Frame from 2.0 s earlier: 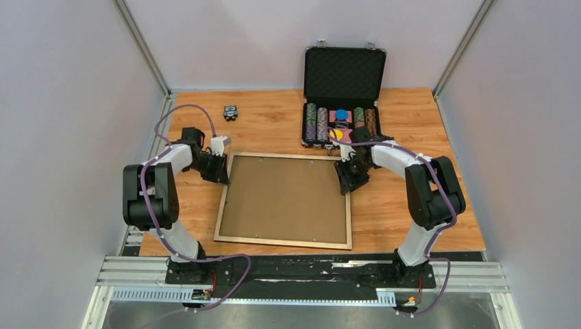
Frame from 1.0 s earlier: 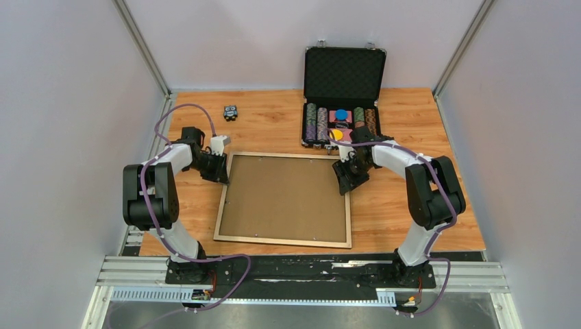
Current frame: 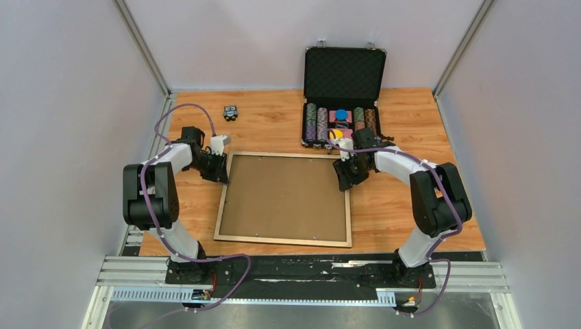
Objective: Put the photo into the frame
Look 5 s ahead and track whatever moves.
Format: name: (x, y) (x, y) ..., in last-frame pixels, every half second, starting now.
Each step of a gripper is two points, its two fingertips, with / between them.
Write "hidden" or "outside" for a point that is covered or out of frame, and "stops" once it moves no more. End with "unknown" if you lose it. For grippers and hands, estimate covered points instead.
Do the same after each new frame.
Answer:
picture frame with photo: (285, 198) (285, 198) (285, 198) (285, 198) (285, 198) (285, 198) (285, 198) (285, 198) (284, 196) (279, 191) (277, 183)
robot's left gripper: (226, 182)/(229, 183) (226, 182)/(229, 183) (226, 182)/(229, 183) (225, 182)/(230, 183) (219, 177)/(230, 180) (203, 166)/(223, 172) (198, 164)/(220, 171) (198, 166)/(220, 172) (198, 164)/(220, 170) (193, 152)/(215, 162) (194, 144)/(214, 166)
robot's right gripper: (340, 189)/(348, 185) (338, 181)/(348, 174) (335, 178)/(347, 170) (330, 179)/(341, 169) (322, 193)/(333, 178) (306, 236)/(309, 216) (300, 252)/(300, 234) (299, 248)/(299, 234) (297, 243)/(297, 240) (291, 237)/(291, 235) (285, 212)/(285, 210)

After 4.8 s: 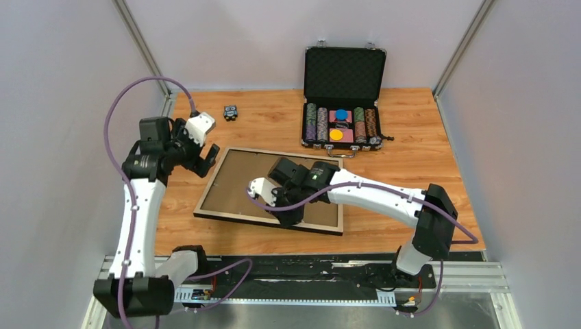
picture frame with photo: (276, 187) (280, 174) (282, 164) (283, 162) (284, 161) (284, 160) (284, 160) (284, 160) (284, 159) (282, 159) (276, 162)
robot's left gripper: (193, 145)/(215, 162) (202, 149)/(219, 177) (227, 154)/(235, 185) (250, 145)/(253, 173) (264, 144)/(265, 170) (282, 148)/(280, 169) (284, 152)/(282, 165) (283, 150)/(281, 164) (282, 155)/(281, 161) (278, 156)/(277, 163) (265, 157)/(265, 164)
robot's right gripper: (284, 225)/(285, 223) (287, 196)/(287, 195) (288, 180)/(288, 179) (291, 173)/(291, 172) (292, 165)/(293, 165) (294, 162)/(295, 162) (296, 161)/(296, 160) (296, 160)/(296, 160) (297, 159)/(298, 158) (309, 142)/(316, 137) (332, 122)/(342, 117)

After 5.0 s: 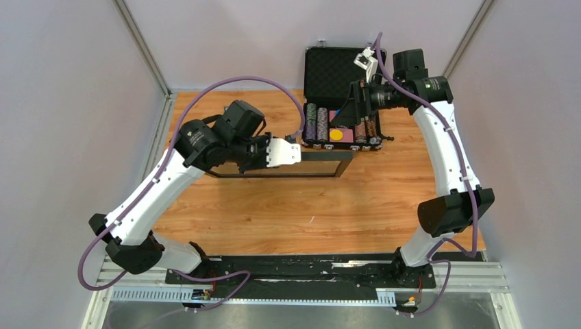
picture frame with photo: (275, 162) (247, 158) (233, 152) (230, 148) (234, 148) (239, 150) (245, 153) (251, 162) (256, 168) (255, 171) (254, 174)
robot's left gripper: (264, 156)/(264, 163) (244, 149)/(246, 155) (229, 138)/(233, 142) (224, 126)/(229, 128) (229, 125)/(234, 126) (227, 126)/(232, 125) (225, 131)/(229, 130) (224, 147)/(227, 144) (226, 155)/(229, 153) (222, 162)/(225, 159) (219, 171)/(224, 166)
robot's right gripper: (333, 122)/(342, 117) (334, 125)/(343, 122) (333, 132)/(342, 130) (334, 135)/(343, 132) (335, 138)/(345, 136) (336, 140)/(349, 137) (339, 142)/(354, 137) (341, 147)/(359, 140) (341, 152)/(358, 146) stops

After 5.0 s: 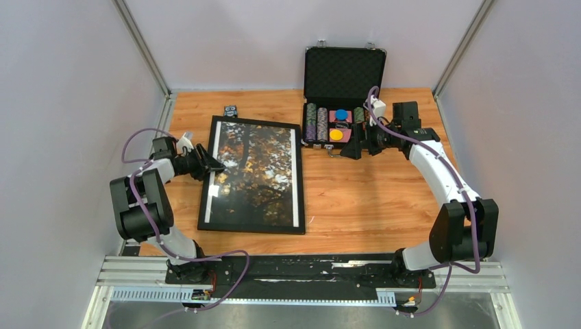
robot's left gripper: (219, 171)/(224, 166) (215, 175)/(222, 168) (212, 175)/(220, 168) (211, 175)/(221, 166) (210, 173)/(222, 162) (185, 159)/(204, 151) (158, 148)/(184, 142) (154, 154)/(183, 151) (157, 157)/(187, 156) (153, 163)/(185, 161) (148, 165)/(180, 162)
robot's right gripper: (341, 153)/(359, 147) (341, 154)/(359, 148) (355, 145)/(376, 142) (372, 129)/(394, 130) (374, 132)/(396, 134) (379, 126)/(403, 127) (393, 130)/(419, 133) (396, 141)/(423, 146) (391, 150)/(418, 152) (391, 157)/(419, 157) (392, 157)/(422, 157)

